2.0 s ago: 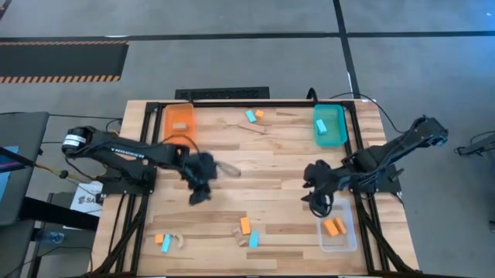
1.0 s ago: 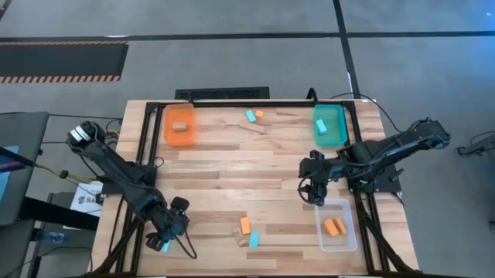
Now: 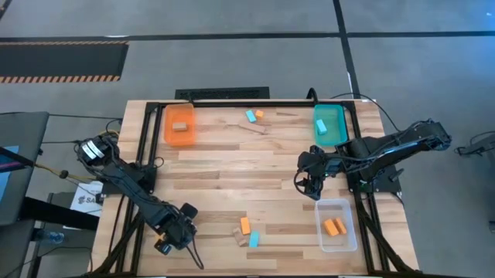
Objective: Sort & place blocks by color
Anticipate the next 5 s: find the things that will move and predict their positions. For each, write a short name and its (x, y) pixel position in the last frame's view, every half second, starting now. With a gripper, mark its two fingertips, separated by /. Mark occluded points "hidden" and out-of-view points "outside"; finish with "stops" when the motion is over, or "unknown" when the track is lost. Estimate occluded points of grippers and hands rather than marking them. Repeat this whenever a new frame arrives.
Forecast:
robot's left gripper: (186, 231)/(182, 237) (190, 219)/(190, 222) (214, 147)/(215, 149) (188, 119)/(190, 119) (179, 117)/(183, 118) (179, 110)/(188, 113) (221, 116)/(226, 122) (243, 115)/(242, 124) (243, 118)/(241, 126) (242, 122)/(240, 130) (242, 126)/(241, 129)
robot's right gripper: (296, 184)/(298, 172) (296, 184)/(298, 171) (292, 180)/(293, 167) (286, 167)/(289, 154) (282, 154)/(286, 143) (282, 152)/(287, 141) (285, 161)/(290, 150) (286, 168)/(290, 157) (287, 176)/(291, 165) stops

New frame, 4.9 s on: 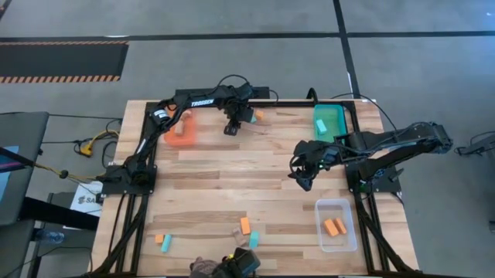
long wooden block: hidden hidden (198, 110) (180, 113) hidden hidden hidden hidden hidden hidden hidden
robot's left gripper: (242, 125)/(241, 130) (235, 121)/(234, 124) (192, 120)/(195, 122) (176, 129)/(180, 129) (180, 135)/(184, 136) (182, 136)/(191, 136) (196, 123)/(204, 126) (217, 136)/(222, 143) (217, 137)/(223, 144) (215, 133)/(221, 141) (214, 133)/(220, 140)
robot's right gripper: (288, 176)/(292, 166) (288, 177)/(292, 166) (288, 177)/(292, 166) (288, 176)/(291, 164) (288, 176)/(291, 164) (288, 176)/(291, 164) (288, 175)/(291, 163) (264, 143)/(269, 133) (258, 114)/(262, 106) (254, 117)/(258, 110) (258, 122)/(262, 116)

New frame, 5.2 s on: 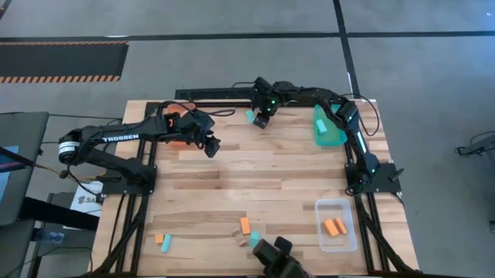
robot's left gripper: (214, 133)/(220, 140) (213, 133)/(219, 141) (220, 128)/(226, 136) (222, 114)/(228, 119) (224, 123)/(230, 129) (220, 139)/(224, 147) (222, 169)/(222, 179) (227, 208)/(219, 217) (242, 220)/(233, 226) (250, 221)/(240, 226) (250, 221)/(240, 225)
robot's right gripper: (262, 123)/(265, 119) (266, 120)/(268, 115) (296, 157)/(299, 153) (326, 207)/(329, 203) (331, 210)/(336, 206) (322, 210)/(332, 203) (312, 207)/(320, 198) (305, 203)/(310, 193) (305, 205)/(311, 195) (304, 206)/(309, 196) (307, 211)/(312, 200)

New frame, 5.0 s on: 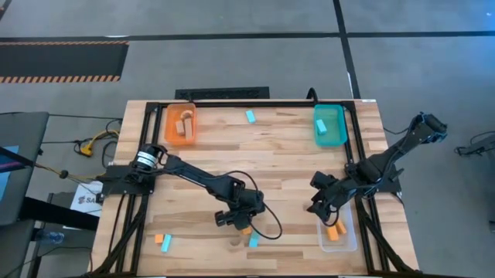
robot's left gripper: (250, 221)/(240, 225) (244, 220)/(235, 224) (244, 229)/(239, 239) (243, 240)/(243, 252) (248, 234)/(252, 245) (199, 237)/(205, 246) (171, 253)/(180, 260) (161, 254)/(171, 259) (159, 245)/(170, 250) (168, 230)/(178, 235) (166, 228)/(176, 234)
robot's right gripper: (307, 211)/(312, 200) (306, 210)/(311, 199) (309, 213)/(312, 201) (308, 213)/(310, 199) (302, 217)/(304, 204) (306, 228)/(307, 214) (303, 226)/(303, 212) stops

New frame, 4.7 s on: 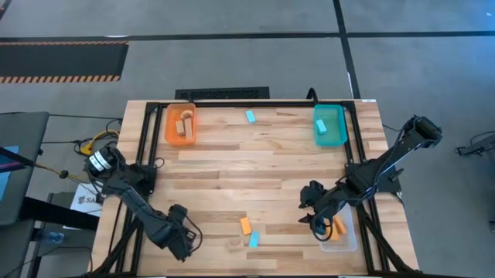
light blue block: hidden hidden hidden (210, 205) (220, 192) (235, 174) (250, 160) (250, 158) (265, 148) (289, 132) hidden
robot's left gripper: (169, 226)/(179, 232) (166, 231)/(175, 237) (168, 234)/(175, 240) (190, 229)/(191, 230) (212, 172)/(213, 172) (248, 170)/(249, 171) (252, 155)/(253, 156) (254, 152)/(254, 153) (242, 138)/(246, 145) (205, 120)/(214, 129) (203, 118)/(213, 126)
robot's right gripper: (299, 222)/(300, 208) (300, 223)/(300, 209) (297, 220)/(298, 206) (297, 220)/(298, 206) (268, 204)/(264, 190) (255, 187)/(253, 178) (251, 170)/(249, 161) (251, 165)/(249, 160) (257, 162)/(257, 160) (310, 129)/(312, 128) (331, 122)/(333, 121)

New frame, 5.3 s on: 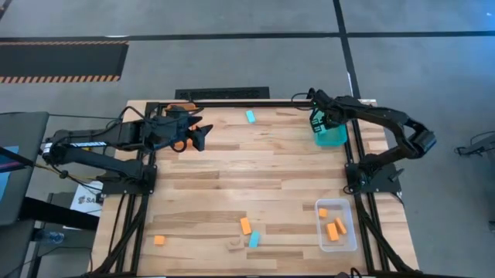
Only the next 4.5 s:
robot's left gripper: (202, 117)/(212, 125) (201, 118)/(211, 125) (201, 121)/(210, 129) (216, 130)/(223, 139) (218, 158)/(222, 169) (231, 200)/(225, 214) (248, 214)/(239, 226) (243, 230)/(235, 244) (237, 242)/(234, 258) (249, 232)/(255, 244)
robot's right gripper: (331, 124)/(334, 123) (325, 126)/(335, 122) (305, 143)/(313, 140) (316, 194)/(324, 190) (302, 196)/(308, 190) (292, 199)/(295, 191) (304, 213)/(305, 204) (312, 217)/(312, 207) (315, 214)/(314, 203) (327, 214)/(325, 203)

